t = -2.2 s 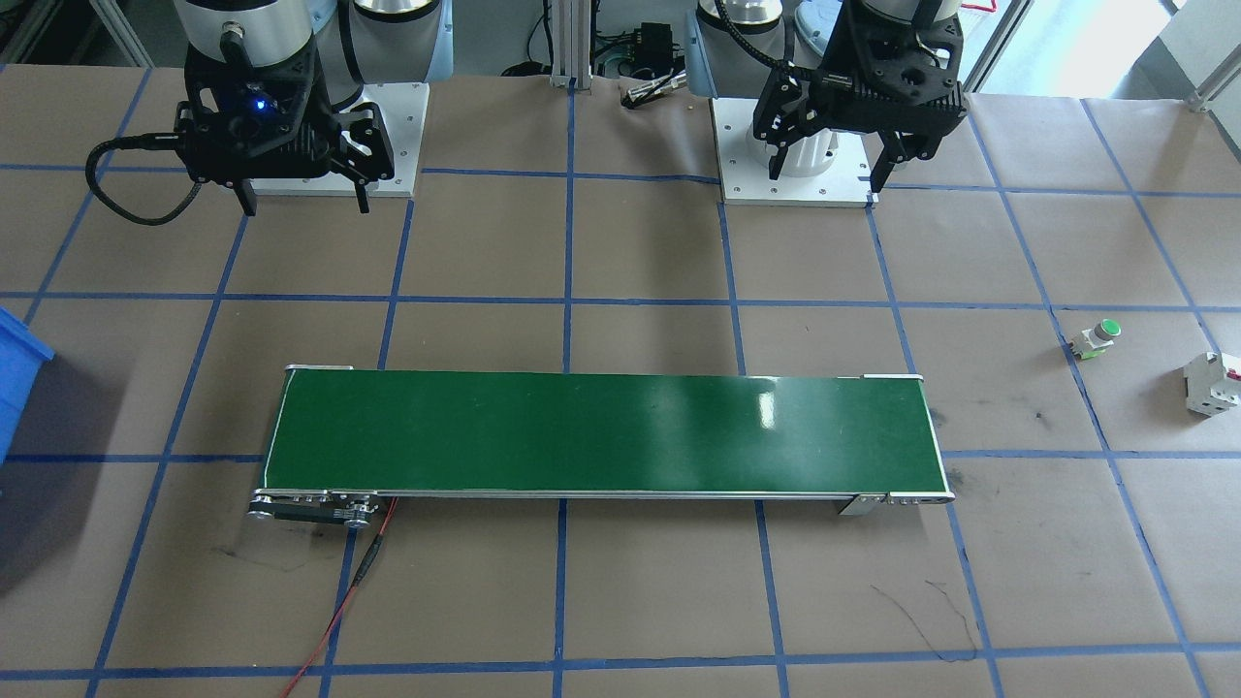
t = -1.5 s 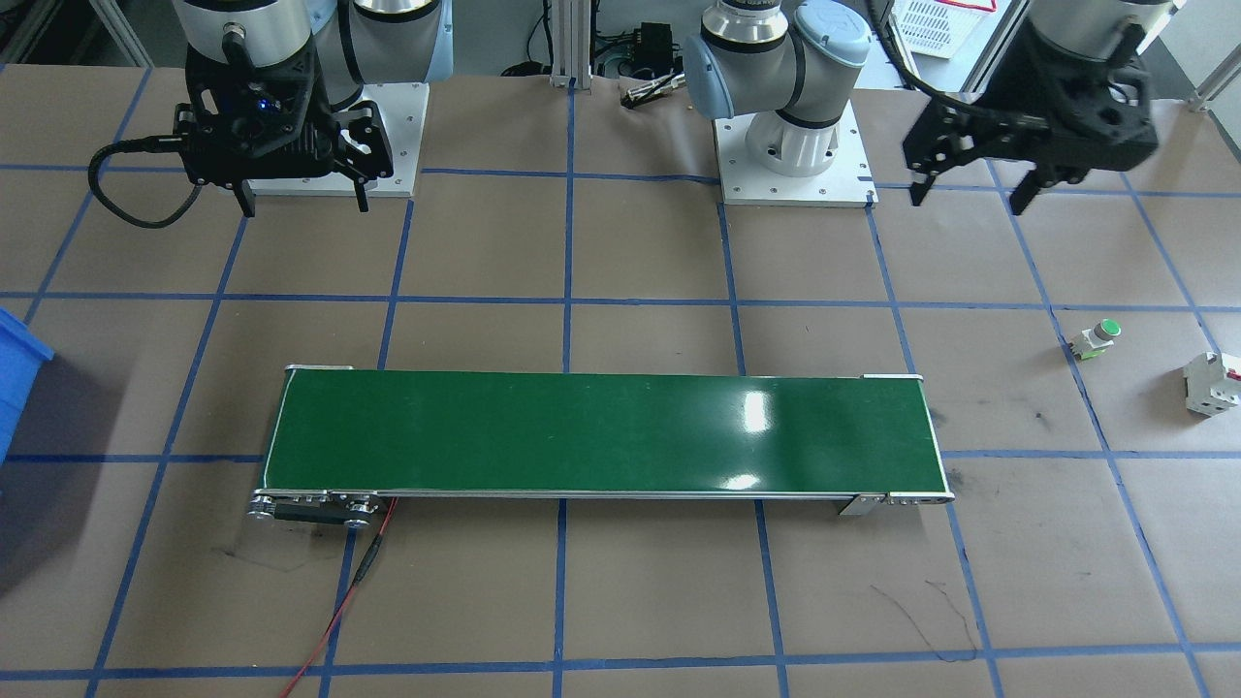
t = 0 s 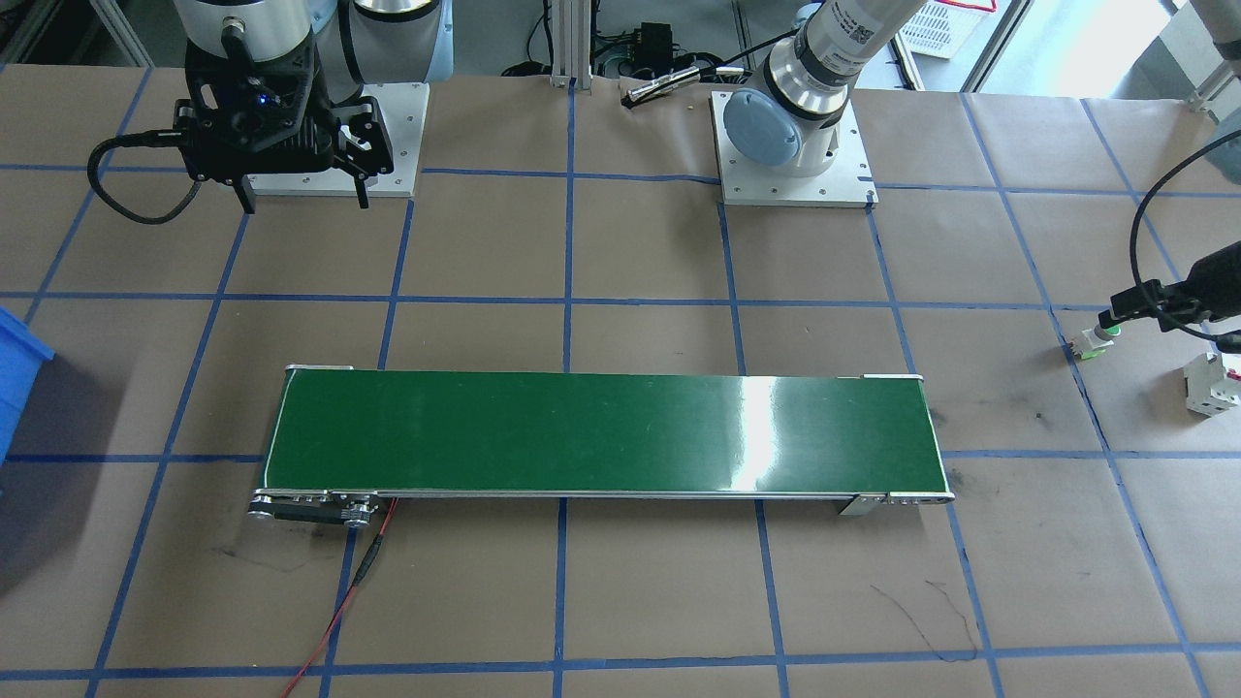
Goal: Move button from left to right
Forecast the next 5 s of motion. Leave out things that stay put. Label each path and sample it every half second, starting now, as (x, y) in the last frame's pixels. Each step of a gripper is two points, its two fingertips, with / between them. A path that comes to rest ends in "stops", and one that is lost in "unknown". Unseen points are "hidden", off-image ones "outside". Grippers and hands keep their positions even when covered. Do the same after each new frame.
green-capped push button: (1096, 339) (1096, 339) (1098, 333) (1102, 322) (1107, 310) (1066, 334) (986, 388) (937, 427) (914, 448) (891, 466) (867, 483)
robot's left gripper: (1161, 327)/(1105, 325) (1122, 332)/(1067, 331) (1089, 339)/(1064, 338) (1079, 340)/(1079, 340) (1096, 310)/(1096, 310) (1049, 321)/(1049, 321) (949, 382)/(949, 382) (931, 422)/(931, 422) (928, 438)/(899, 432) (947, 433)/(879, 420) (907, 378)/(829, 362)

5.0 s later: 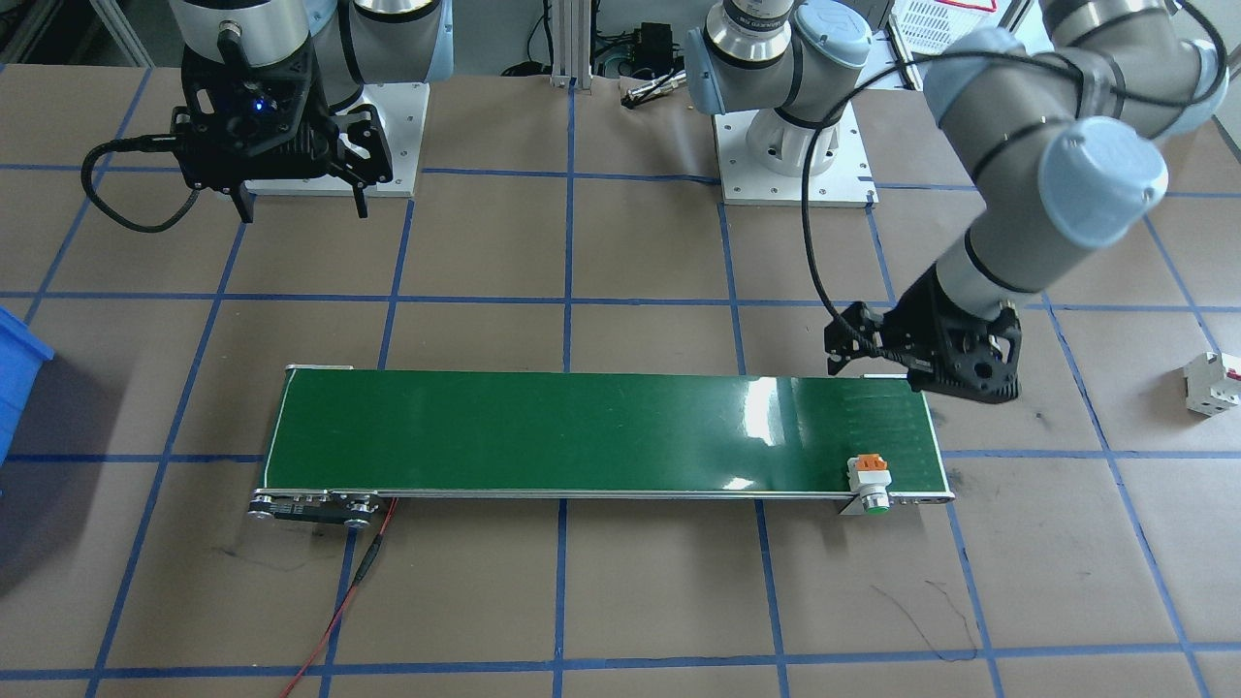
green-capped push button: (871, 483) (822, 483) (773, 483) (729, 482) (687, 481) (642, 481) (597, 481) (554, 482) (510, 483) (368, 460) (204, 433)
robot's left gripper: (911, 385)/(834, 370) (927, 310)/(840, 295) (992, 239)/(894, 236) (1010, 214)/(909, 214) (1014, 216)/(912, 216) (1075, 202)/(967, 215) (1006, 223)/(906, 225) (984, 226)/(888, 231) (979, 227)/(884, 233) stops
robot's right gripper: (361, 213)/(254, 218) (361, 221)/(253, 226) (360, 239)/(248, 244) (384, 311)/(273, 321) (450, 389)/(359, 408) (471, 438)/(387, 452) (483, 444)/(404, 452) (499, 456)/(421, 456) (534, 468)/(458, 466) (485, 479)/(485, 479) (393, 458)/(393, 458)

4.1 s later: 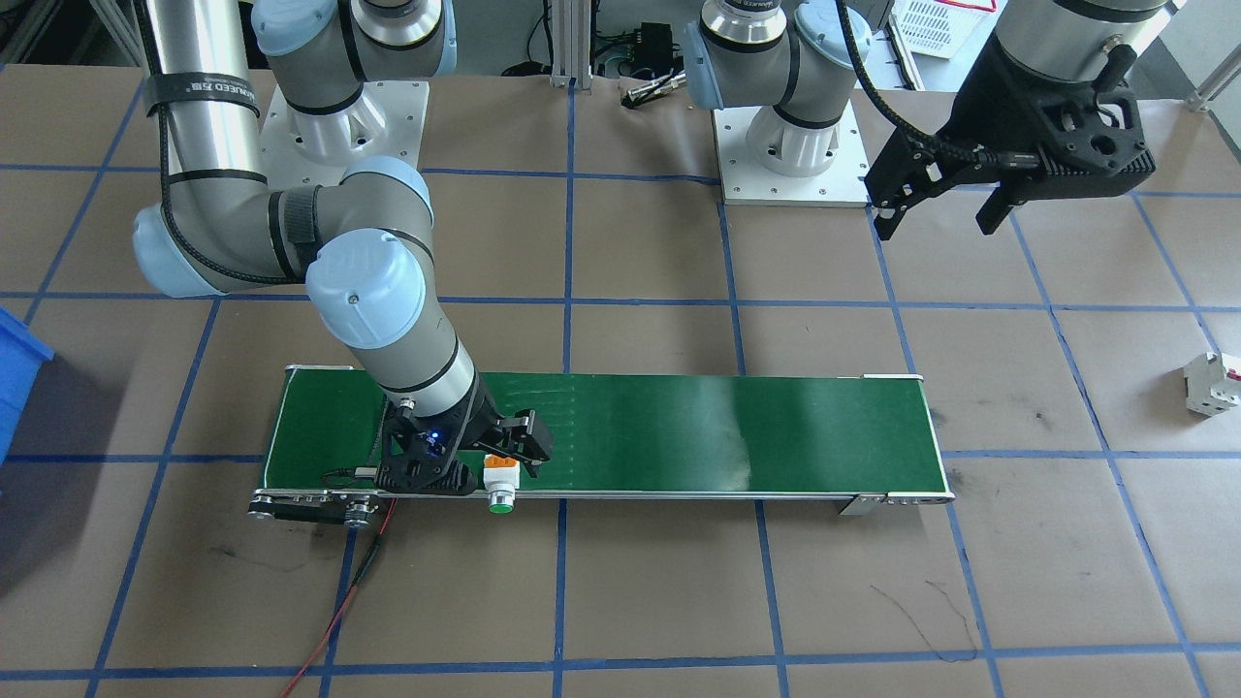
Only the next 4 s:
green-capped push button: (502, 483) (338, 455) (174, 428) (14, 401) hidden hidden hidden hidden hidden
robot's right gripper: (533, 471)/(462, 469) (472, 476)/(472, 476) (347, 450)/(347, 450) (26, 386)/(26, 386) outside outside outside outside (38, 290)/outside

